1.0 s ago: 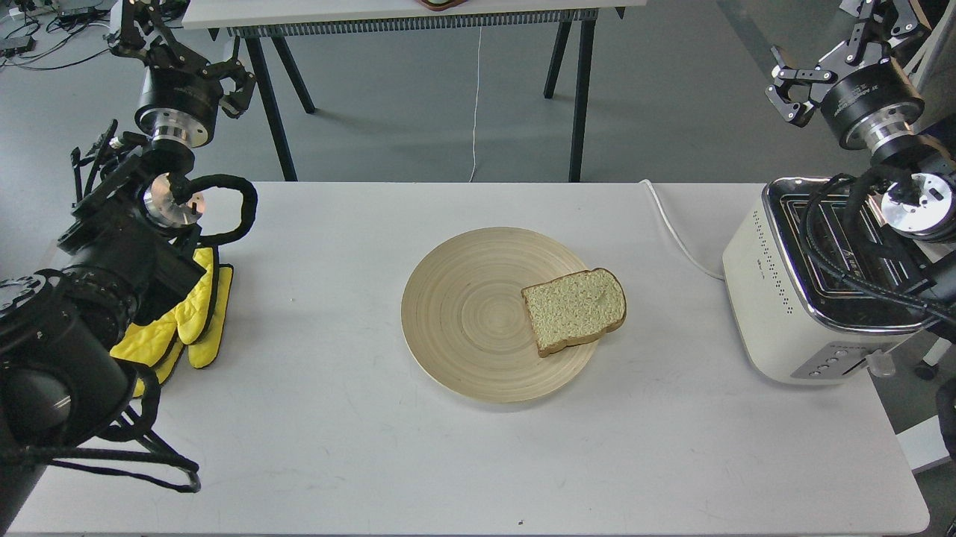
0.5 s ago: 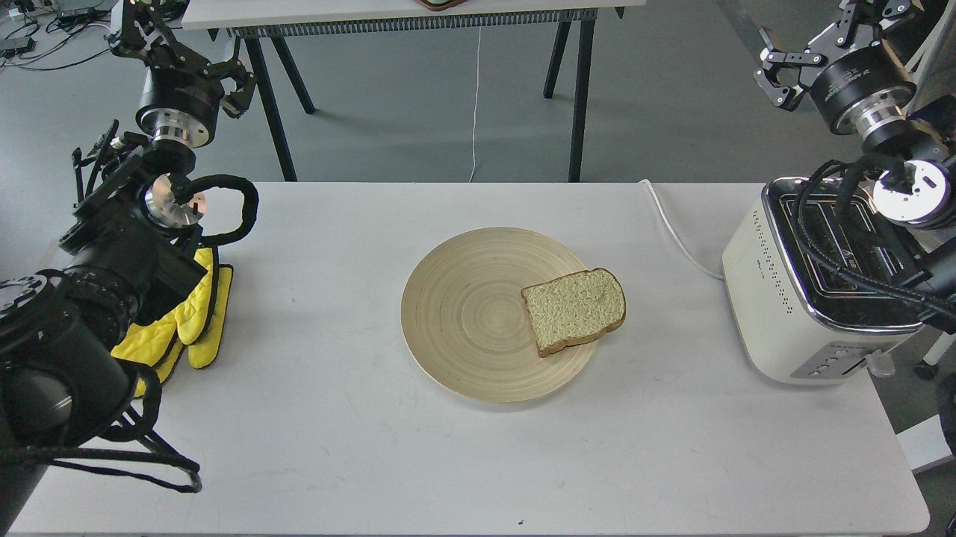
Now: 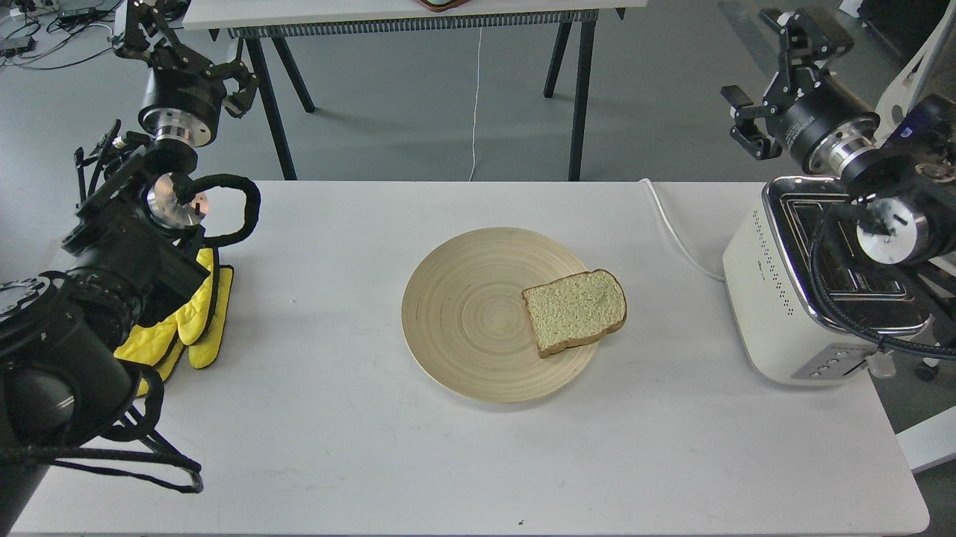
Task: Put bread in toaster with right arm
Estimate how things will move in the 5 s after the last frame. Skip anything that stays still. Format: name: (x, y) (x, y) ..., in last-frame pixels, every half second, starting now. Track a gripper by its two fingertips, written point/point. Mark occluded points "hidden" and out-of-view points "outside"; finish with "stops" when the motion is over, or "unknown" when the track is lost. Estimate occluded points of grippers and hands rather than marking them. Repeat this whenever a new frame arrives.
slice of bread: (574, 310) (574, 310) (573, 310) (571, 310) (575, 298) (634, 298) (742, 247) (850, 195) (866, 205) (861, 224) (826, 243)
round wooden plate: (502, 315) (502, 315) (502, 315) (502, 315) (506, 309) (543, 312) stops
robot's right gripper: (759, 20)/(726, 90) (650, 188)/(663, 230) (622, 267)/(638, 297) (602, 299)/(606, 305) (611, 277)/(613, 280) (637, 293)/(639, 296) (707, 197)/(709, 200) (884, 154)/(889, 156) (895, 181)/(901, 182) (878, 196)/(898, 200) (828, 156)/(873, 175)

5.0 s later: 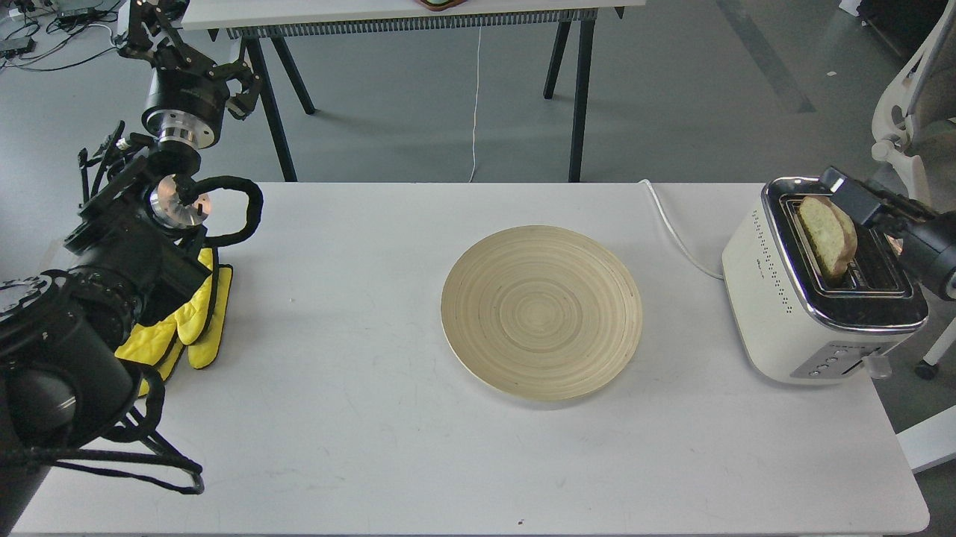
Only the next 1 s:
robot's right gripper: (825, 170)/(871, 186) (838, 8)/(811, 81) outside/(766, 51)

